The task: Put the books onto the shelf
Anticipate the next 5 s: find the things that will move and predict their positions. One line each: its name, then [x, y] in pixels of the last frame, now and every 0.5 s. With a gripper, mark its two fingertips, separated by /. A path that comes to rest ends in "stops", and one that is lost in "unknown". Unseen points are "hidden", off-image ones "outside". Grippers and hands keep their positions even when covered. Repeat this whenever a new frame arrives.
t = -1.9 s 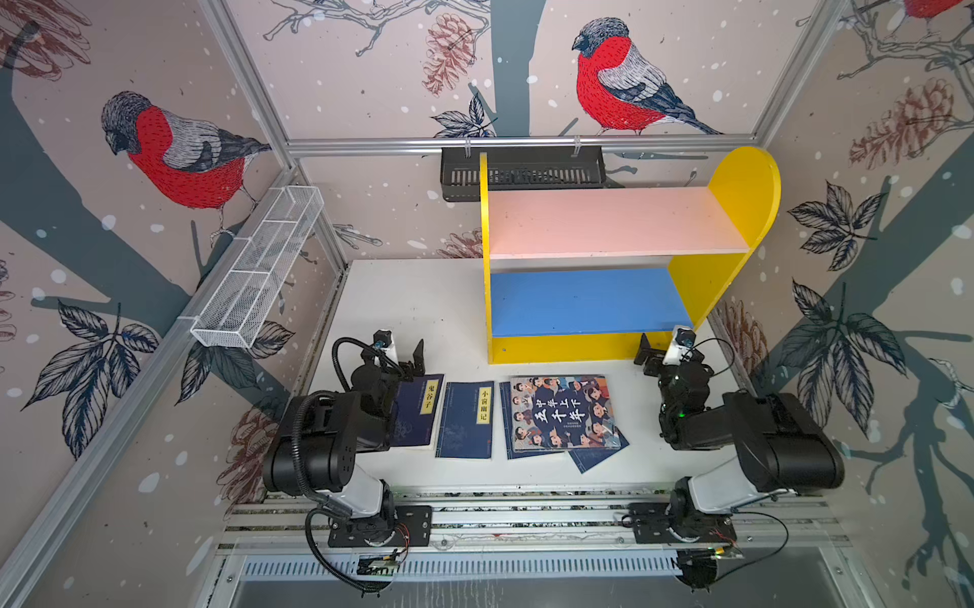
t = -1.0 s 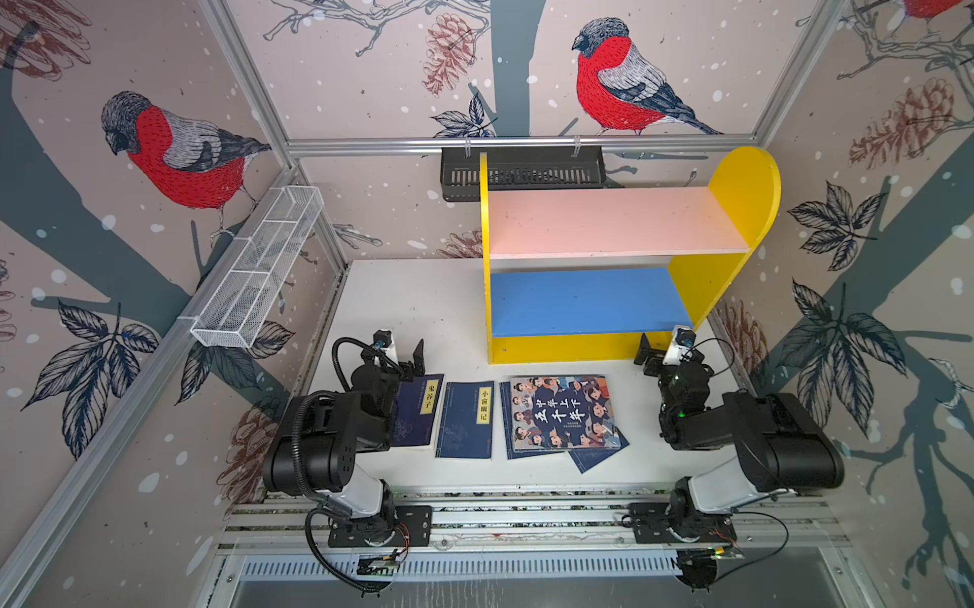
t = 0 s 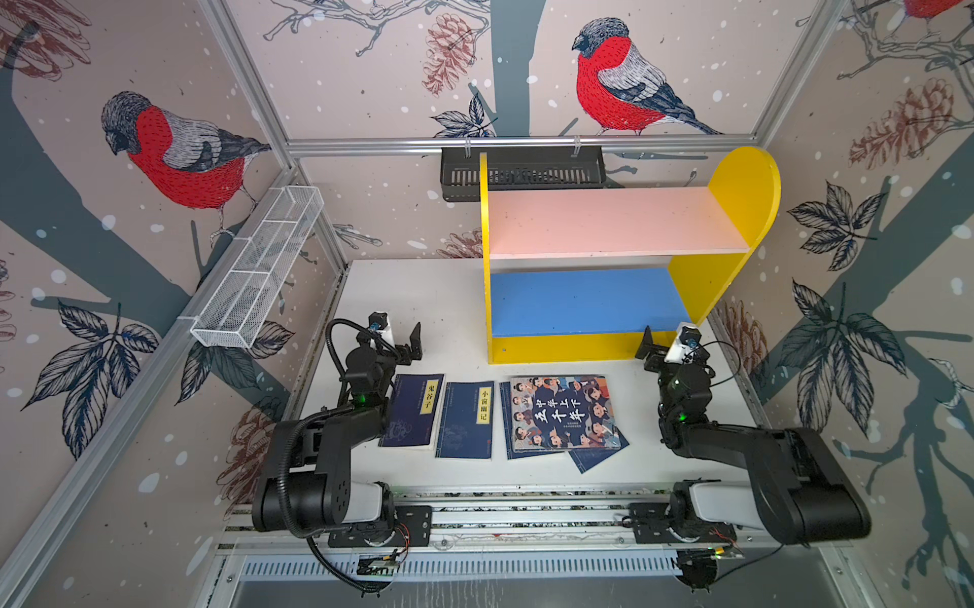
robot's left gripper: [382, 321]/[418, 324] [389, 318]/[424, 322] [406, 323]/[436, 322] [458, 363]/[480, 360] [486, 390]/[505, 389] [496, 404]/[516, 402] [499, 414]/[519, 410] [507, 418]/[526, 414] [518, 423]/[535, 419] [529, 423]/[540, 417] [529, 425]/[538, 420]
robot's right gripper: [648, 328]/[688, 336] [651, 317]/[689, 333] [617, 342]/[645, 355] [606, 388]/[635, 406] [598, 402]/[624, 418] [595, 407]/[618, 420] stops

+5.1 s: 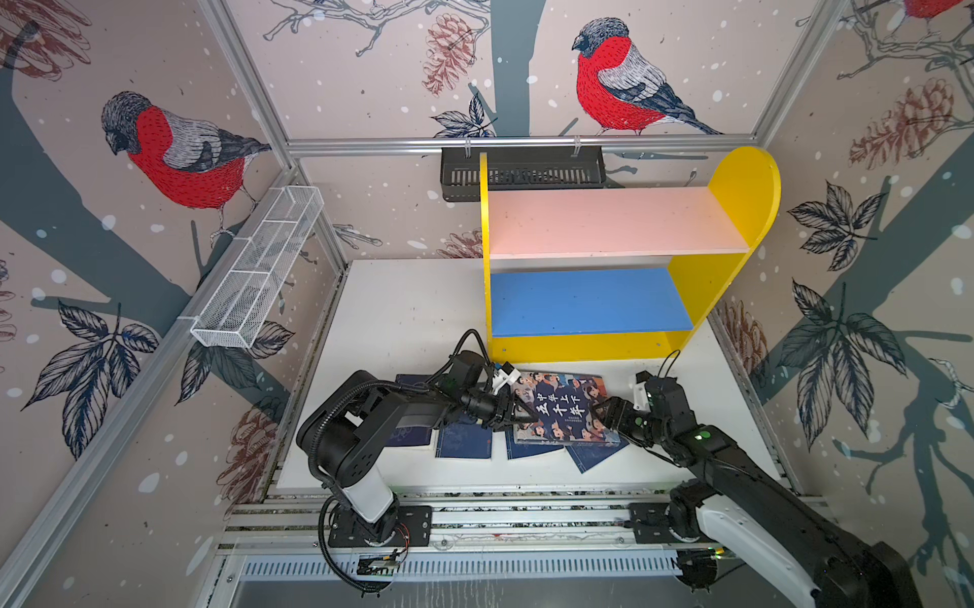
large illustrated book: [565, 409] [561, 406] [558, 406] [556, 390] [557, 373] [559, 359] [559, 348] [557, 336] [557, 325] [560, 313] [564, 290]
robot's left gripper: [529, 425]/[538, 420] [534, 422]/[537, 420] [529, 423]/[533, 422] [520, 399]/[523, 400] [516, 389]/[517, 389] [516, 373]/[515, 373] [518, 358]/[518, 359] [516, 355]/[516, 356] [511, 347]/[511, 353] [493, 337]/[490, 352] [462, 308]/[458, 333]
robot's right gripper: [592, 410]/[611, 422] [590, 410]/[609, 422] [597, 376]/[622, 390] [603, 366]/[627, 378] [600, 381]/[616, 390] [601, 380]/[603, 384] [597, 376]/[595, 378] [593, 364]/[592, 366] [594, 352]/[592, 354] [600, 345]/[599, 346] [607, 314]/[606, 315]

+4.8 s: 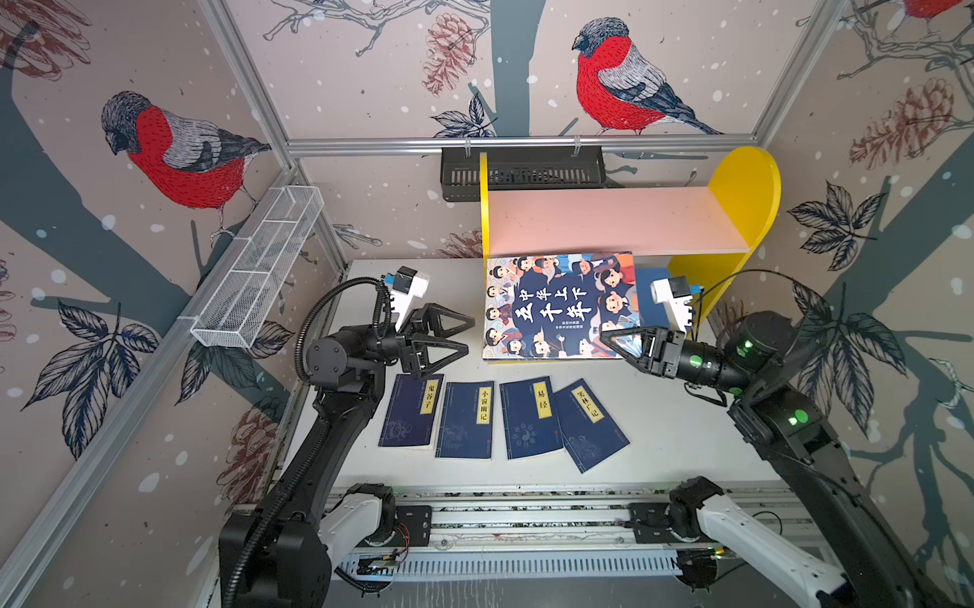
large illustrated book: [562, 307] [568, 264] [573, 229] [568, 227] stops
robot's left gripper: [473, 322]/[467, 347] [457, 290]/[457, 312] [456, 287]/[458, 308] [455, 285]/[458, 304] [455, 284]/[458, 303] [455, 284]/[458, 302] [457, 285]/[459, 303] [457, 285]/[459, 303] [457, 285]/[459, 303] [457, 283]/[460, 300] [453, 274]/[463, 294]
robot's right gripper: [603, 334]/[602, 335] [618, 279]/[617, 282] [616, 252]/[613, 256] [611, 243]/[608, 249] [601, 242]/[599, 248] [598, 237]/[596, 244] [599, 225]/[599, 241] [595, 226]/[607, 241] [596, 226]/[621, 238] [604, 227]/[635, 235] [592, 219]/[620, 225]

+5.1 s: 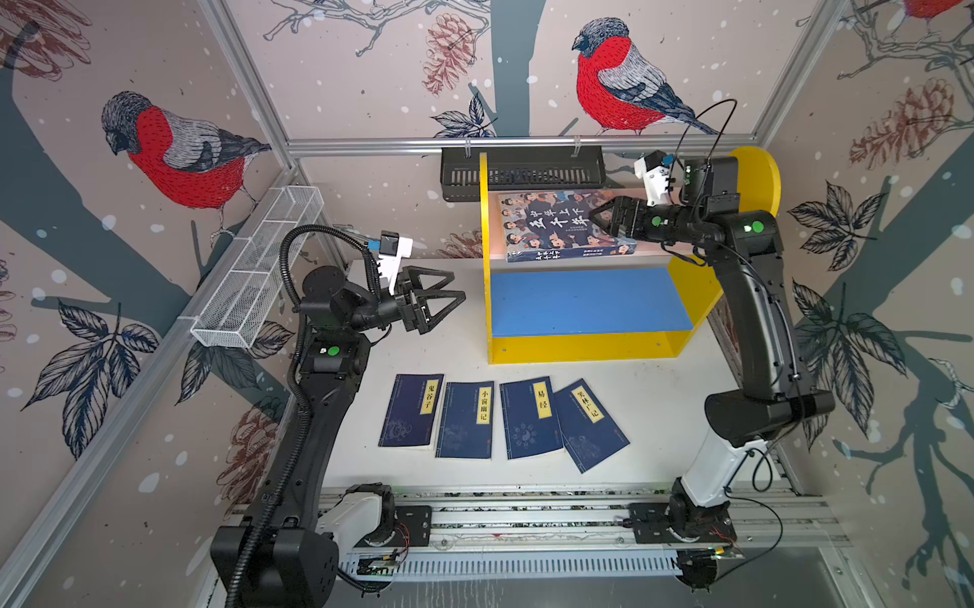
robot's left gripper: [453, 275]/[463, 294] [452, 270]/[463, 289] [448, 259]/[466, 278] [461, 247]/[483, 268] [471, 243]/[499, 265] [466, 240]/[496, 259] stops
robot's right gripper: [588, 216]/[617, 222] [576, 218]/[605, 221] [573, 218]/[602, 224] [601, 209]/[636, 214] [612, 261]/[660, 256] [611, 255]/[663, 249] [607, 255]/[659, 248] [609, 253]/[660, 246] [608, 253]/[658, 245] [605, 251]/[654, 244] [619, 241]/[668, 235]

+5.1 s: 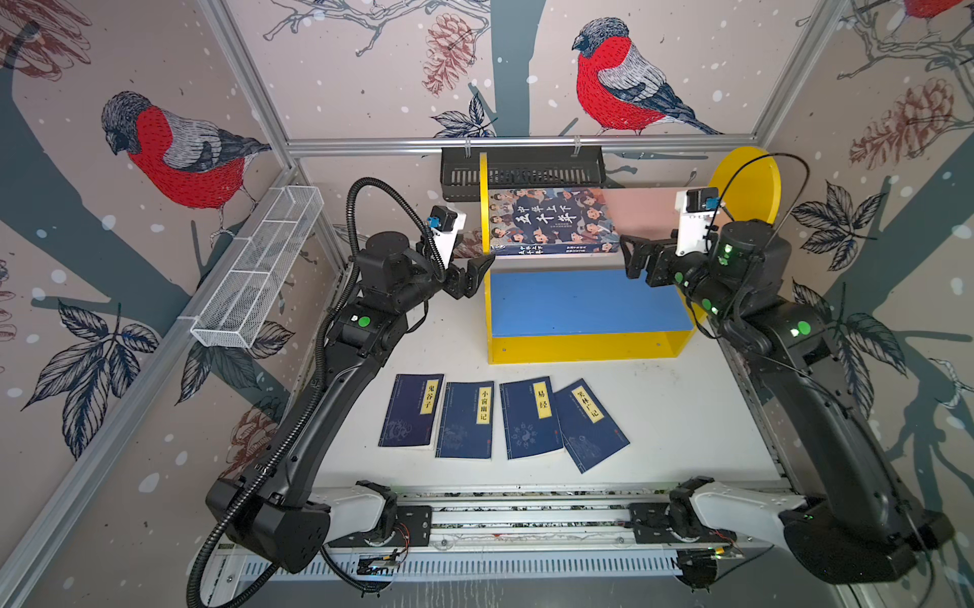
robot's left gripper: [463, 237]/[492, 255] [464, 236]/[493, 254] [460, 289]/[488, 308] [459, 363]/[482, 361] [456, 373]/[479, 365] [482, 394]/[502, 390] [498, 408]/[516, 405] [495, 412]/[517, 407] stops
robot's right gripper: [622, 238]/[670, 233] [625, 242]/[668, 238] [616, 300]/[650, 297] [589, 381]/[619, 386] [558, 400]/[585, 405] [540, 419]/[567, 423] [530, 417]/[555, 420] [535, 407]/[558, 412] [541, 411]/[566, 413] [535, 424]/[557, 425] [532, 432]/[553, 434]

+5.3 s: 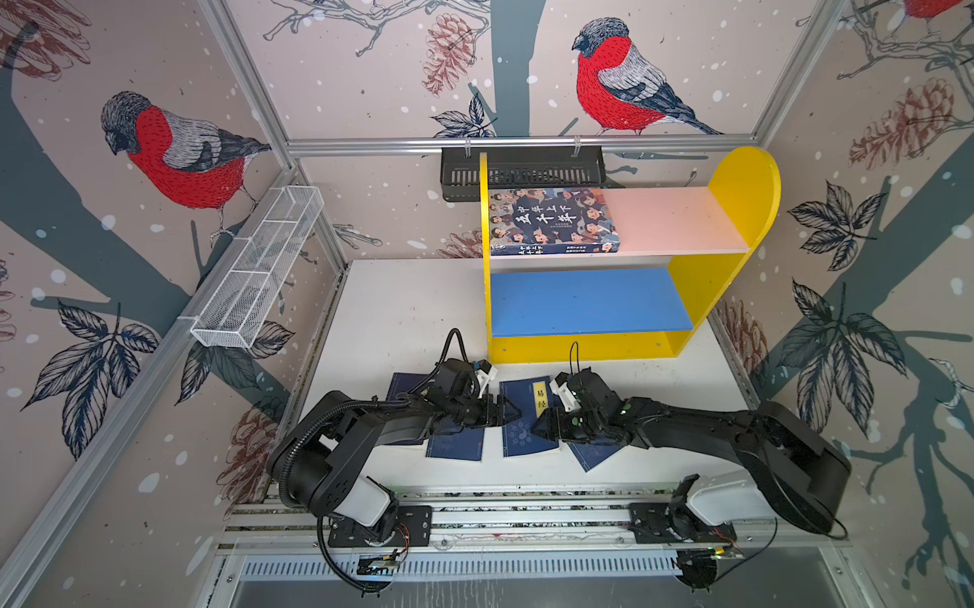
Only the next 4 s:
thin blue book with yellow label: [528, 416] [525, 416] [526, 407] [526, 399] [515, 397] [507, 396] [502, 386] [502, 375] [501, 373]
robot's left gripper: [501, 418]/[520, 415] [498, 421]/[519, 418] [488, 404]/[511, 400] [483, 388]/[504, 386] [500, 386]/[506, 382] [499, 384]/[500, 383] [491, 374]/[492, 372] [491, 362]/[491, 361] [490, 362]/[491, 360]
robot's right gripper: [532, 431]/[551, 434] [543, 434]/[547, 435] [546, 422]/[547, 423] [548, 414]/[550, 414] [541, 412]/[541, 412] [539, 401]/[547, 402] [550, 417]/[557, 421] [536, 412]/[543, 418] [521, 397]/[528, 403]

